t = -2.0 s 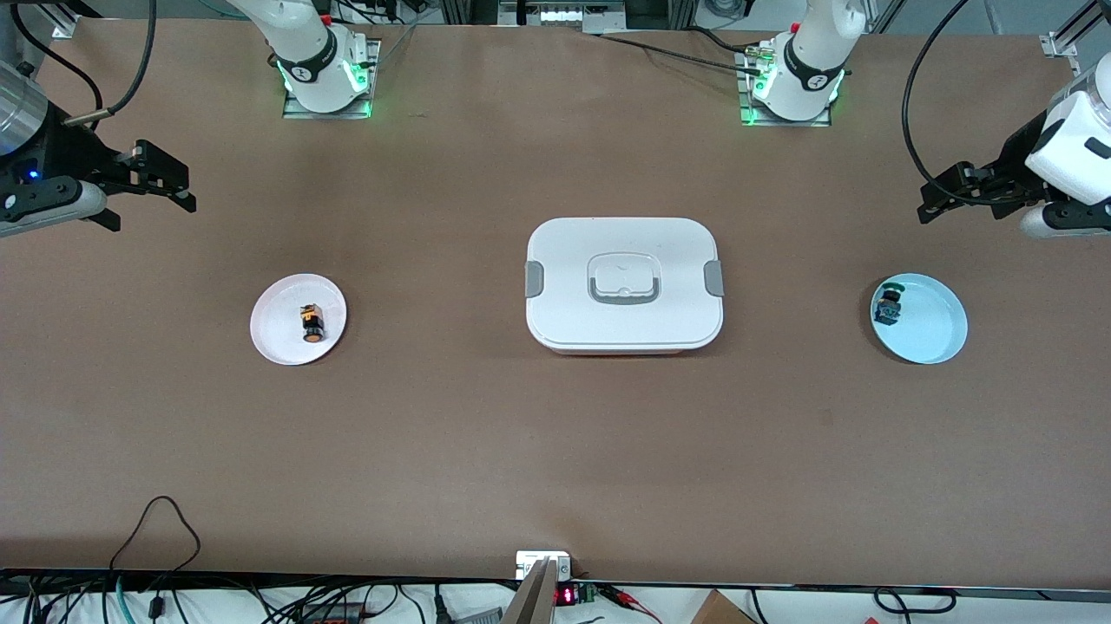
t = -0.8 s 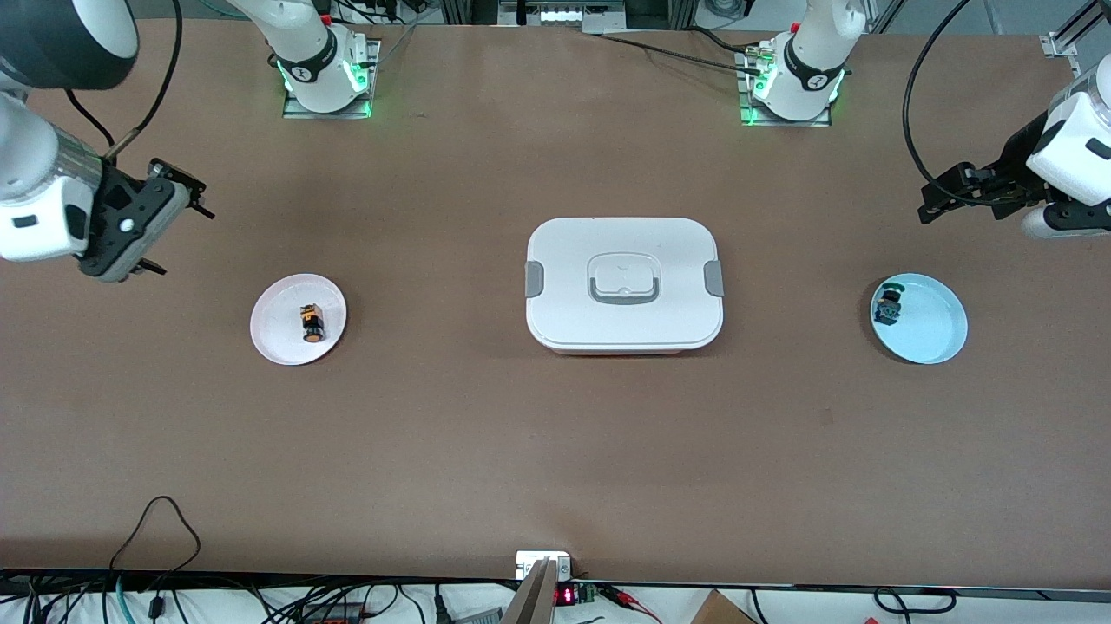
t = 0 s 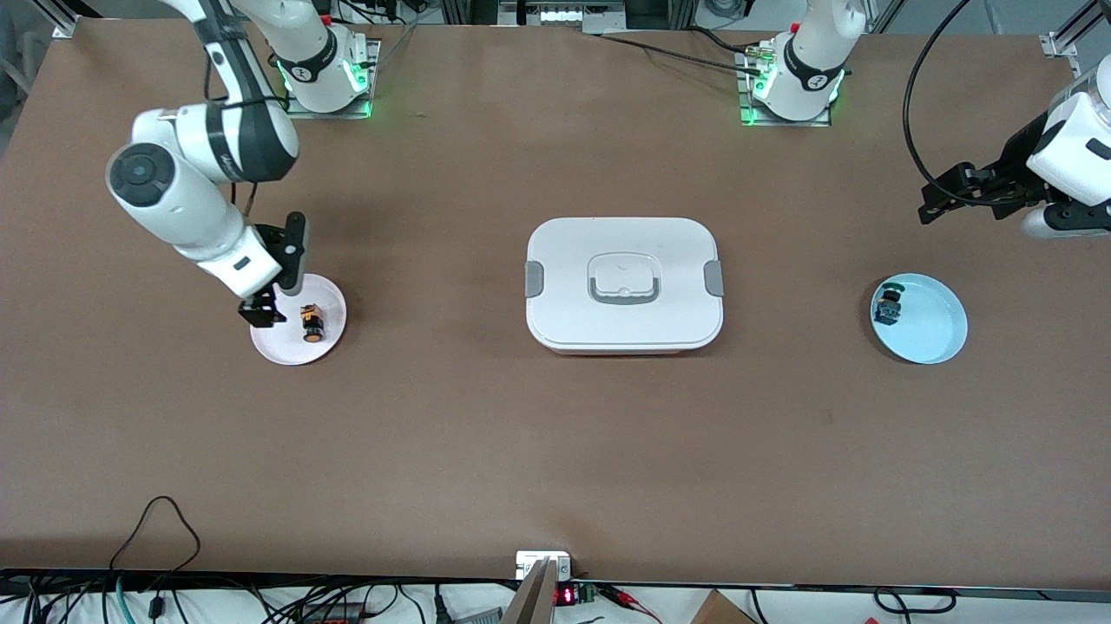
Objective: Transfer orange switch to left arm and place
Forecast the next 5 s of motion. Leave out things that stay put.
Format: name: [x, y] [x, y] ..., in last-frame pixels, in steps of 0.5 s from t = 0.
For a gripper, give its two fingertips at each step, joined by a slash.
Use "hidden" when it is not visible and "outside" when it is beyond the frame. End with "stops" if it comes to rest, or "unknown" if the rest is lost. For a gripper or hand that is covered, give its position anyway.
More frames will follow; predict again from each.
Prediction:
orange and black switch: [312, 322] [312, 322] [312, 322] [312, 322] [312, 322] [312, 322] [312, 322] [286, 311] [250, 295] [256, 272] [290, 242]
robot's right gripper: [280, 320]/[287, 273] [309, 338]/[307, 295] [307, 342]/[301, 302] [302, 342]/[296, 302] [307, 341]/[301, 301] [308, 341]/[304, 301] [311, 337]/[307, 307] [307, 334]/[304, 303] [274, 310]/[270, 275] [194, 257]/[191, 213] [211, 246]/[207, 200]

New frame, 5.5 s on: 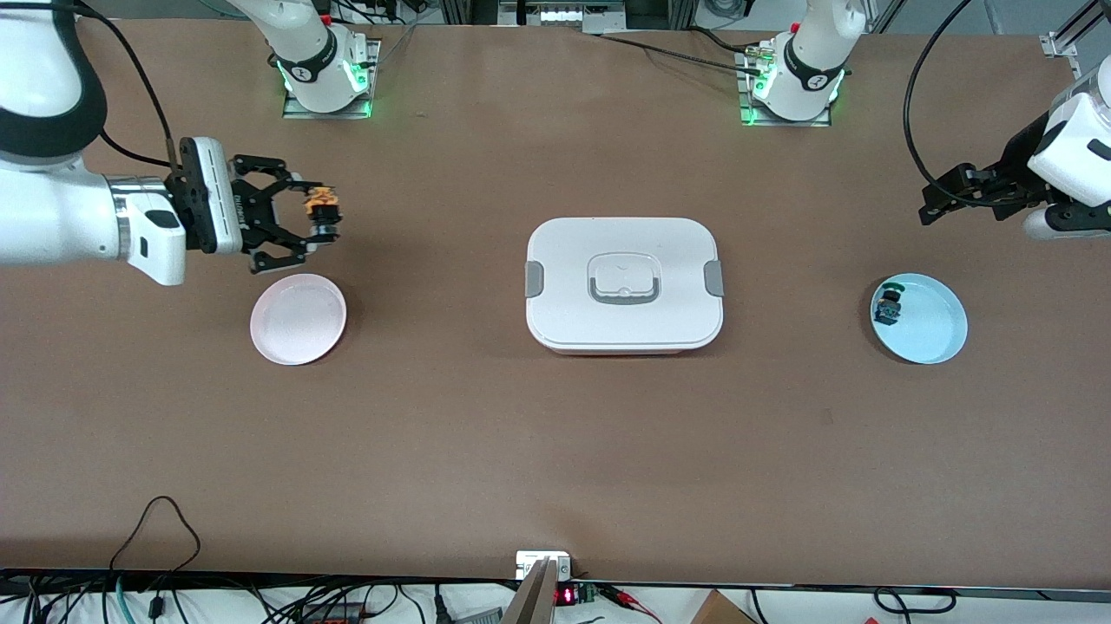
orange and black switch: [323, 213] [397, 213] [527, 198] [624, 181] [649, 177] [647, 180] [644, 183] [644, 184] [644, 184] [647, 180] [650, 176]
robot's left gripper: [924, 218]/[991, 215] [920, 210]/[989, 208] [840, 175]/[894, 182] [802, 167]/[819, 182] [775, 183]/[766, 211] [715, 195]/[703, 222] [681, 176]/[673, 208] [644, 179]/[641, 199] [641, 182]/[640, 195] [636, 179]/[635, 192] [639, 165]/[636, 179]
robot's right gripper: [330, 237]/[321, 190] [405, 235]/[393, 185] [533, 241]/[530, 185] [639, 206]/[638, 152] [652, 205]/[653, 151] [652, 205]/[652, 151] [650, 209]/[650, 155] [650, 210]/[650, 155] [649, 211]/[649, 157] [632, 226]/[633, 153] [553, 243]/[547, 166]

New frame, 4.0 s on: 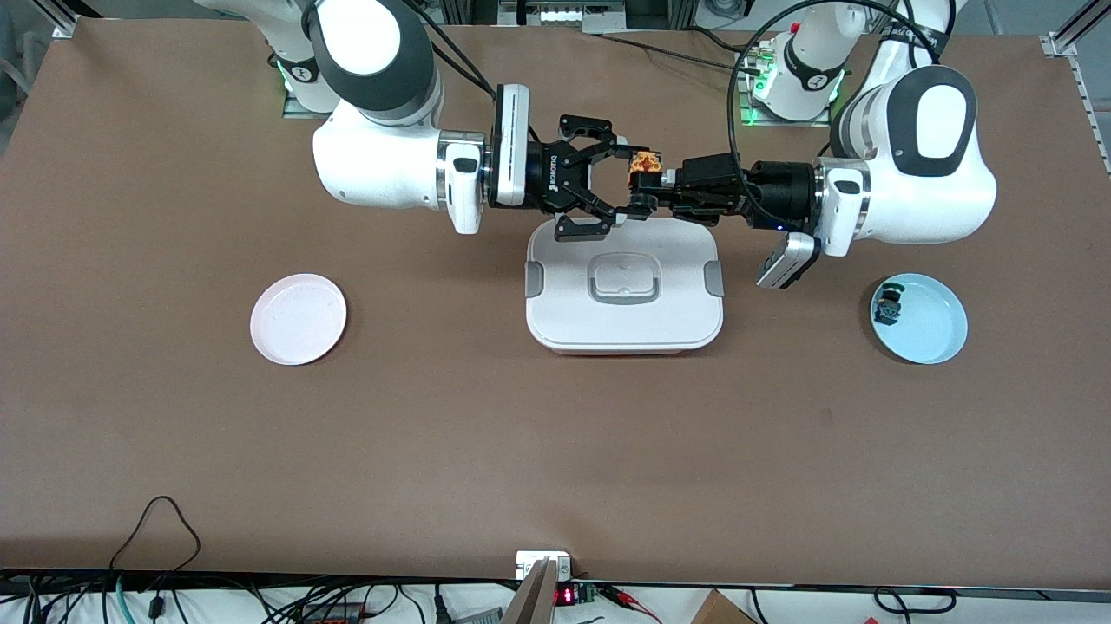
orange and black switch: [644, 184] [647, 180] [651, 176] [669, 174] [720, 172] hidden hidden hidden hidden [934, 317] [934, 317]
robot's left gripper: [641, 182]/[640, 195] [636, 179]/[635, 192] [641, 165]/[638, 178] [654, 172]/[656, 185] [729, 169]/[735, 183] [833, 201]/[842, 217] [905, 245]/[910, 263] [939, 289]/[941, 307] [933, 303]/[935, 319] [933, 310]/[934, 326] [934, 301]/[936, 333]
robot's right gripper: [649, 211]/[649, 157] [629, 226]/[630, 153] [546, 243]/[538, 167] [423, 234]/[404, 162] [329, 237]/[308, 168] [293, 232]/[275, 162] [234, 208]/[236, 137] [171, 156]/[213, 100] [141, 165]/[200, 128] [154, 191]/[216, 163] [152, 209]/[220, 192]

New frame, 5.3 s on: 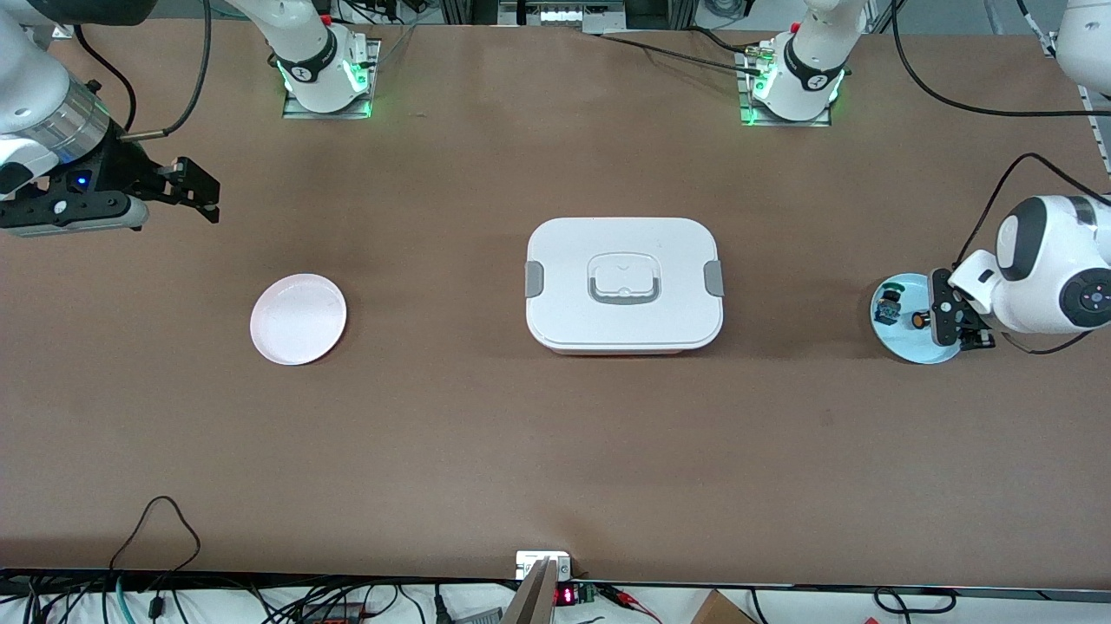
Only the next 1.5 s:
robot's left gripper: [948, 284]/[952, 331] [942, 252]/[966, 302] [924, 231]/[981, 260] [911, 234]/[980, 232]
robot's right gripper: [141, 224]/[212, 217] [148, 239]/[219, 232] stops

